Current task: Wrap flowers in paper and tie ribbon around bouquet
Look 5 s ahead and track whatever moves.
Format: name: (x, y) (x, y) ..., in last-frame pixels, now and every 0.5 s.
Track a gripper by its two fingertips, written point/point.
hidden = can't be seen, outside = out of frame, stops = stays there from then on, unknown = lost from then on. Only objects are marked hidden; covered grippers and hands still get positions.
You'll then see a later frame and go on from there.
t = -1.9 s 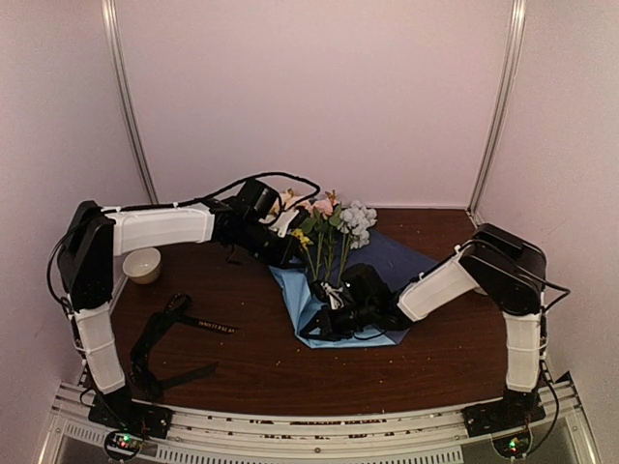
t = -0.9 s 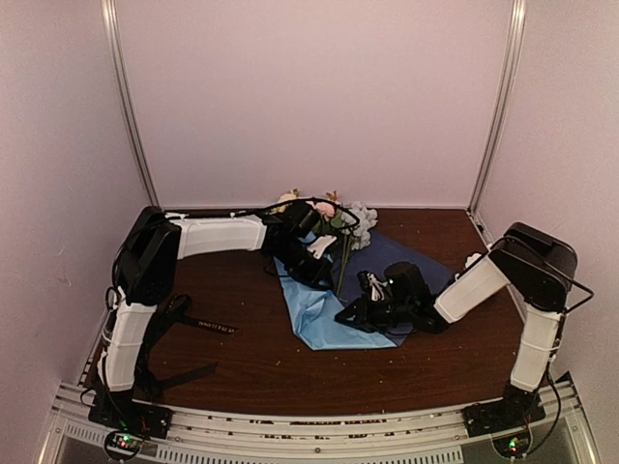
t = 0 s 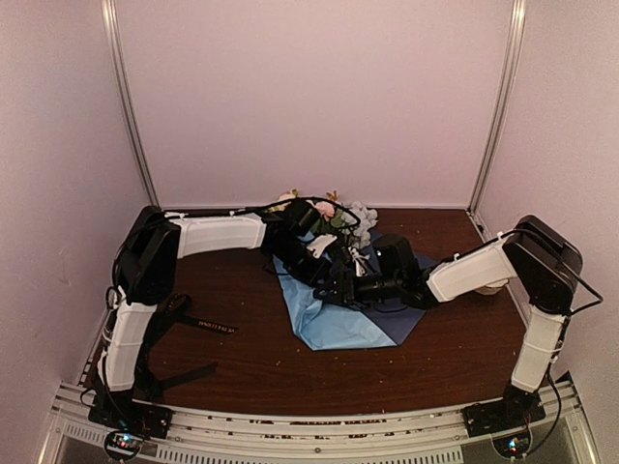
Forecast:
robot's left gripper: (331, 288)/(331, 289) (327, 287)/(331, 289) (306, 273)/(318, 285) (301, 309)/(313, 326) (307, 330)/(308, 334) (309, 334)/(310, 336) (307, 335)/(310, 347) (313, 335)/(314, 339) (310, 346)/(310, 347) (307, 328)/(308, 330) (316, 339)/(316, 343)
robot's right gripper: (315, 294)/(326, 299) (323, 308)/(324, 309) (326, 308)/(326, 308) (326, 308)/(326, 308) (326, 303)/(328, 304) (319, 283)/(325, 286) (331, 288)/(331, 289) (333, 293)/(334, 294) stops

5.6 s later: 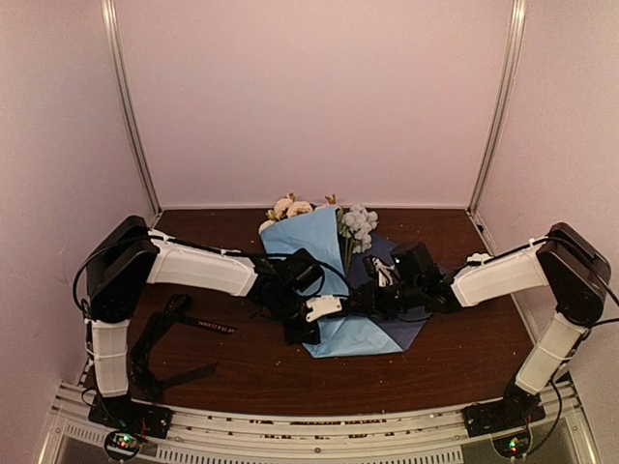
robot's left gripper: (317, 340)/(318, 344) (316, 337)/(319, 346) (301, 302)/(308, 309) (270, 291)/(275, 293) (271, 281)/(278, 284) (275, 265)/(282, 268) (257, 246)/(265, 248) (318, 231)/(327, 237) (326, 255)/(335, 260) stops
robot's right gripper: (342, 306)/(352, 310) (339, 317)/(340, 317) (340, 318)/(340, 318) (341, 321)/(342, 321) (342, 321)/(342, 321) (342, 322)/(342, 322) (342, 322)/(342, 322) (342, 323)/(344, 324) (351, 308)/(359, 311) (412, 322)/(425, 330) (404, 315)/(410, 321)

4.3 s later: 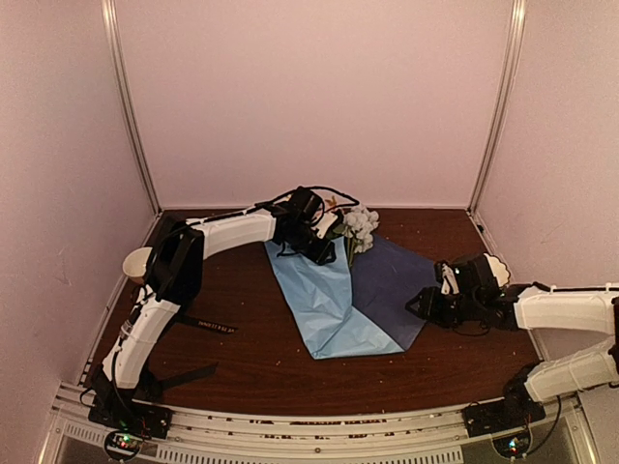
blue wrapping paper: (348, 288) (349, 289) (349, 288) (348, 285) (341, 281) (320, 283) stops
bunch of artificial flowers: (328, 235) (328, 235) (328, 235) (328, 235) (327, 234) (324, 230) (319, 229) stops
robot's left gripper: (326, 255)/(335, 261) (326, 255)/(335, 261) (326, 255)/(335, 261) (326, 255)/(336, 261) (326, 255)/(336, 261) (327, 255)/(337, 261) (310, 243)/(322, 246) (267, 225)/(283, 225) (285, 253)/(287, 253) (282, 262)/(282, 262) (279, 269)/(279, 269)
robot's right gripper: (405, 307)/(418, 313) (403, 316)/(411, 323) (401, 296)/(408, 303) (396, 283)/(402, 290) (377, 259)/(377, 259) (315, 285)/(316, 285) (312, 317)/(313, 316) (312, 318)/(313, 317) (311, 318)/(313, 317) (328, 323)/(337, 317) (341, 324)/(351, 314)

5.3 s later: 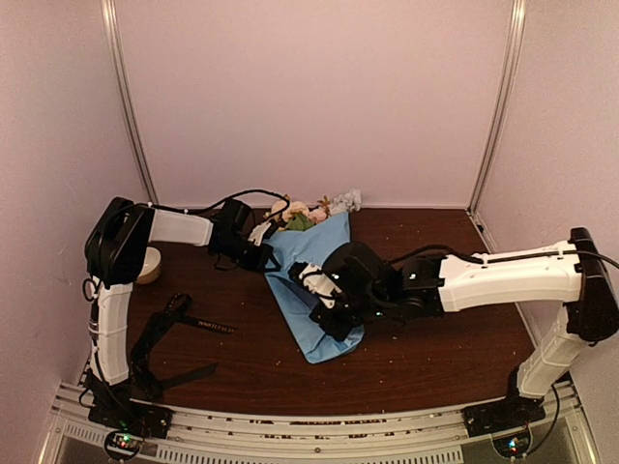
robot's left gripper: (278, 269)/(278, 269) (275, 261)/(275, 261) (266, 265)/(266, 265) (265, 264)/(265, 264) (266, 264)/(266, 264) (268, 260)/(269, 260) (269, 251)/(269, 251) (269, 251)/(269, 251) (271, 245)/(271, 245) (273, 252)/(273, 252) (274, 251)/(275, 251)
robot's right gripper: (312, 317)/(317, 311) (319, 345)/(320, 343) (321, 358)/(323, 353) (312, 316)/(325, 303) (313, 342)/(318, 337) (314, 357)/(317, 353) (332, 374)/(336, 368) (325, 346)/(336, 338) (322, 342)/(322, 342) (326, 361)/(331, 354) (310, 316)/(314, 312)

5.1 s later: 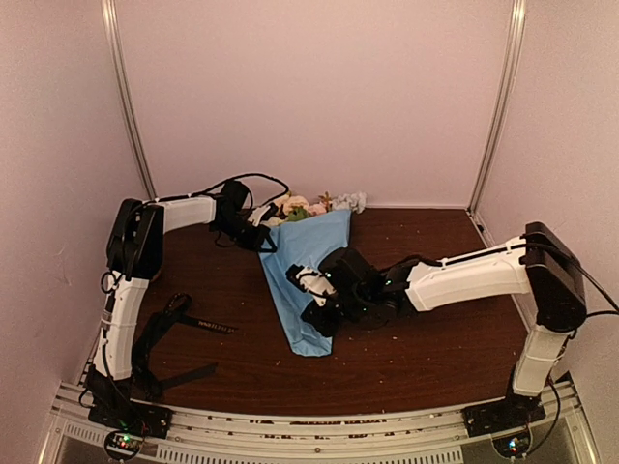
black printed ribbon: (168, 348) (168, 348) (168, 348) (168, 348) (168, 348) (168, 348) (168, 348) (168, 347) (168, 345) (195, 238) (217, 291)
robot's left gripper: (275, 251)/(275, 251) (275, 249)/(275, 249) (277, 243)/(277, 243) (277, 244)/(277, 244) (276, 248)/(276, 249) (275, 249)/(275, 249) (250, 228)/(265, 231) (171, 278)/(195, 282) (180, 294)/(180, 294) (144, 140)/(144, 140) (197, 243)/(197, 243)
robot's right gripper: (303, 318)/(305, 316) (301, 346)/(302, 346) (320, 363)/(322, 359) (347, 285)/(359, 288) (321, 289)/(333, 298) (321, 295)/(322, 296) (322, 296)/(323, 297) (321, 300)/(321, 300) (323, 302)/(323, 302) stops

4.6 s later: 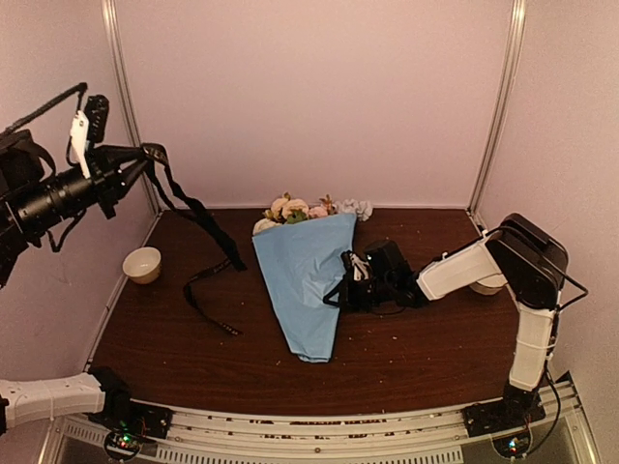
blue wrapping paper: (305, 276) (305, 276) (306, 274) (306, 273) (307, 273) (308, 273) (309, 272) (311, 272) (313, 272) stops
black printed ribbon: (201, 233) (218, 297) (203, 310) (210, 312) (216, 315) (219, 316) (219, 316) (219, 316) (219, 316) (230, 320) (247, 326)
robot's left gripper: (158, 154)/(158, 154) (192, 247)/(193, 247) (124, 272)/(149, 271) (141, 268)/(176, 273) (190, 288)/(219, 306) (219, 277)/(239, 290) (252, 281)/(264, 288) (256, 284)/(269, 294) (259, 293)/(273, 306) (267, 299)/(267, 299) (291, 284)/(291, 285)
robot's right gripper: (325, 300)/(325, 301) (327, 299)/(327, 299) (329, 296)/(329, 297) (329, 296)/(329, 296) (329, 296)/(330, 296) (330, 294)/(330, 295) (331, 293)/(331, 293) stops

